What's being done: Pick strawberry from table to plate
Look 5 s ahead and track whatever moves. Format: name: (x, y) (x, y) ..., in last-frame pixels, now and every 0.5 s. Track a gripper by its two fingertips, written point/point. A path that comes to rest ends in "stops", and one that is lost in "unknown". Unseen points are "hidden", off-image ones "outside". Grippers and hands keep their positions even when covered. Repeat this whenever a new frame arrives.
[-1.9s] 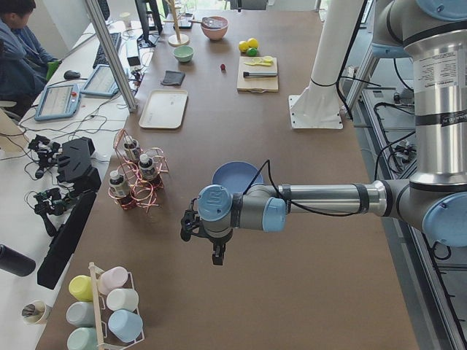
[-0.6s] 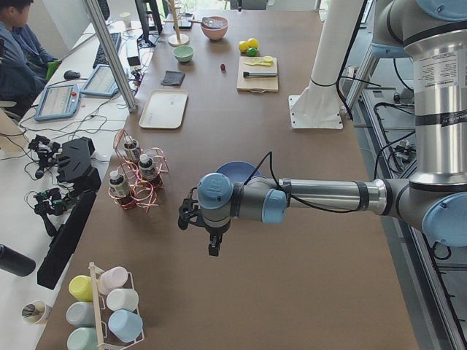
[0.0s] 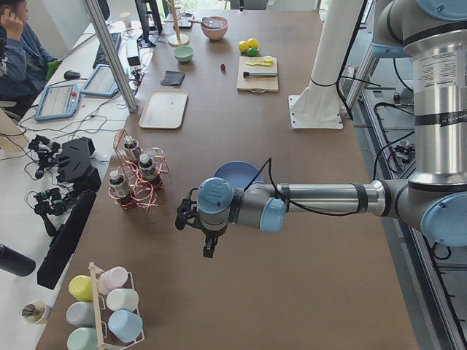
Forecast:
blue plate: (238, 181) (238, 181) (238, 181) (238, 181) (238, 181) (238, 181) (237, 179) (235, 174) (232, 169) (227, 149) (221, 127)
robot's left gripper: (210, 251)/(217, 226) (206, 248)/(213, 222) (201, 238)/(210, 214) (206, 238)/(214, 215) (220, 225)/(224, 204) (224, 214)/(228, 194) (224, 208)/(228, 190) (225, 205)/(228, 193) (226, 190)/(227, 190) (216, 161)/(216, 160) (209, 133)/(209, 132)
robot's right gripper: (244, 11)/(242, 5) (244, 11)/(243, 5) (241, 10)/(238, 4) (236, 11)/(235, 5) (234, 14)/(234, 8) stops

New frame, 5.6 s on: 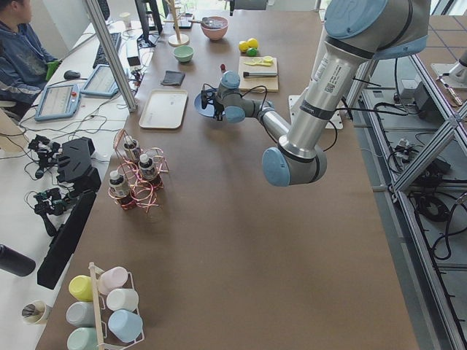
robot's left gripper: (215, 119)/(215, 118) (220, 121)/(220, 120) (221, 123)/(221, 121) (210, 137)/(213, 122) (196, 170)/(204, 154) (194, 228)/(201, 206) (202, 254)/(206, 229) (204, 257)/(208, 232) stops
robot's right gripper: (234, 15)/(234, 8) (234, 15)/(234, 8) (233, 15)/(233, 8) (226, 17)/(227, 12) (218, 36)/(221, 30) (219, 54)/(222, 48) (222, 62)/(224, 55) (224, 65)/(226, 58) (223, 68)/(225, 61) (223, 68)/(224, 63) (225, 69)/(226, 65)

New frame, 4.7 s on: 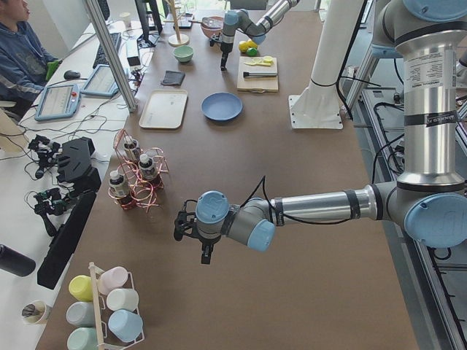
robot's left gripper: (206, 258)/(210, 233) (206, 257)/(210, 233) (207, 258)/(211, 233) (213, 264)/(216, 239) (223, 275)/(224, 249) (225, 276)/(224, 250) (225, 277)/(225, 250) (225, 277)/(225, 250) (226, 277)/(225, 250) (225, 276)/(225, 250) (225, 266)/(224, 240)
robot's right gripper: (224, 68)/(225, 64) (225, 70)/(226, 66) (225, 67)/(226, 65) (224, 75)/(226, 73) (223, 93)/(225, 90) (220, 105)/(223, 103) (225, 109)/(228, 107) (221, 107)/(227, 102) (215, 93)/(224, 86) (208, 62)/(213, 54) (214, 31)/(215, 22)

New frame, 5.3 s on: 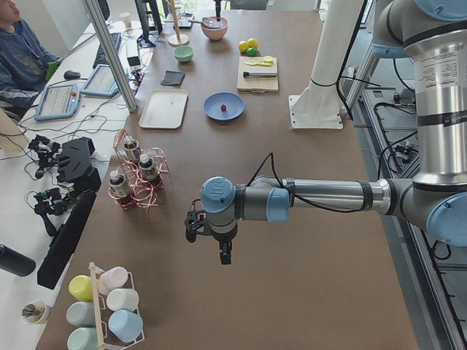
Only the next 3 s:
robot's right gripper: (221, 20)/(221, 12) (233, 8)/(233, 1) (240, 5)/outside (242, 5)/outside stops

